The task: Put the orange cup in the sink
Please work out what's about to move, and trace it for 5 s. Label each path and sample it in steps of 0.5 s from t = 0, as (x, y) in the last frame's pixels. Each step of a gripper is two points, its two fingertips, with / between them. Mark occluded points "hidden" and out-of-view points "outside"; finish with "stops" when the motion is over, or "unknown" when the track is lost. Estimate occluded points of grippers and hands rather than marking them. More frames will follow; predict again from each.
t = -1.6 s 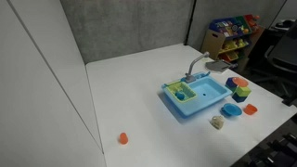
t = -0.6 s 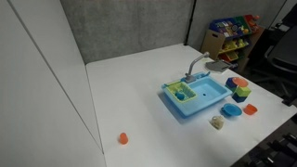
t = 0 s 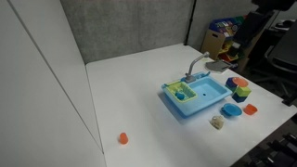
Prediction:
gripper: (242, 49)/(232, 56) (217, 72)/(207, 81) (200, 88)/(191, 99) (193, 96)/(184, 107) (189, 97)/(180, 108) (172, 104)/(164, 115) (158, 113)/(151, 126) (149, 121)/(141, 134) stops

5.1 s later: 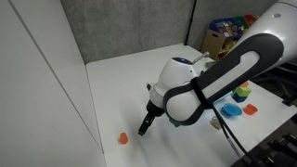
small orange cup: (123, 138) (123, 138) (123, 138) (123, 138) (123, 138) (123, 138) (123, 138) (123, 138) (124, 138) (126, 133) (130, 122)
gripper: (149, 121)/(141, 134) (144, 121)/(137, 133) (138, 124)/(131, 137) (134, 128)/(127, 141) (132, 127)/(126, 142) (131, 128)/(125, 143) (130, 128)/(124, 143) (126, 131)/(122, 142) (125, 132)/(122, 140) (127, 128)/(124, 134) (130, 117)/(128, 122)

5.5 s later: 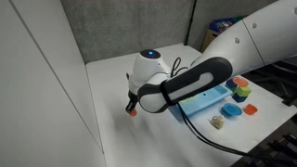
small orange cup: (133, 111) (138, 103) (149, 95) (161, 87) (174, 79) (180, 77) (183, 75) (187, 71) (196, 68) (206, 67) (212, 67)
gripper: (133, 107)/(130, 112) (138, 98)/(135, 103) (147, 93)/(143, 98) (159, 84)/(155, 88) (176, 75)/(171, 78) (183, 73)/(178, 75) (183, 73)/(178, 76) (188, 68)/(183, 70) (198, 65)/(192, 67) (210, 64)/(204, 66) (223, 61)/(217, 62)

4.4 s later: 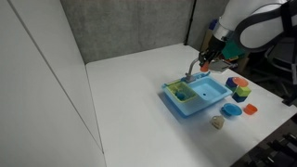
small orange cup: (205, 67) (210, 67) (216, 67) (221, 67) (220, 71) (218, 74) (217, 83) (212, 90) (209, 92) stops
gripper: (207, 64)/(202, 66) (221, 62)/(215, 63) (228, 62)/(222, 62) (222, 66)/(217, 66) (221, 67)/(216, 67) (221, 74)/(215, 74) (220, 82)/(214, 82) (214, 89)/(209, 89) (210, 91)/(205, 91) (212, 90)/(203, 90) (214, 83)/(202, 83)

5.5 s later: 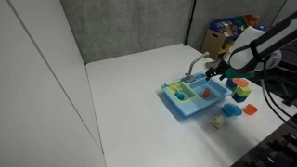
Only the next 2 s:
gripper: (220, 80)/(207, 80) (230, 76)/(217, 77) (245, 67)/(230, 70) (261, 57)/(245, 60) (271, 45)/(255, 48)

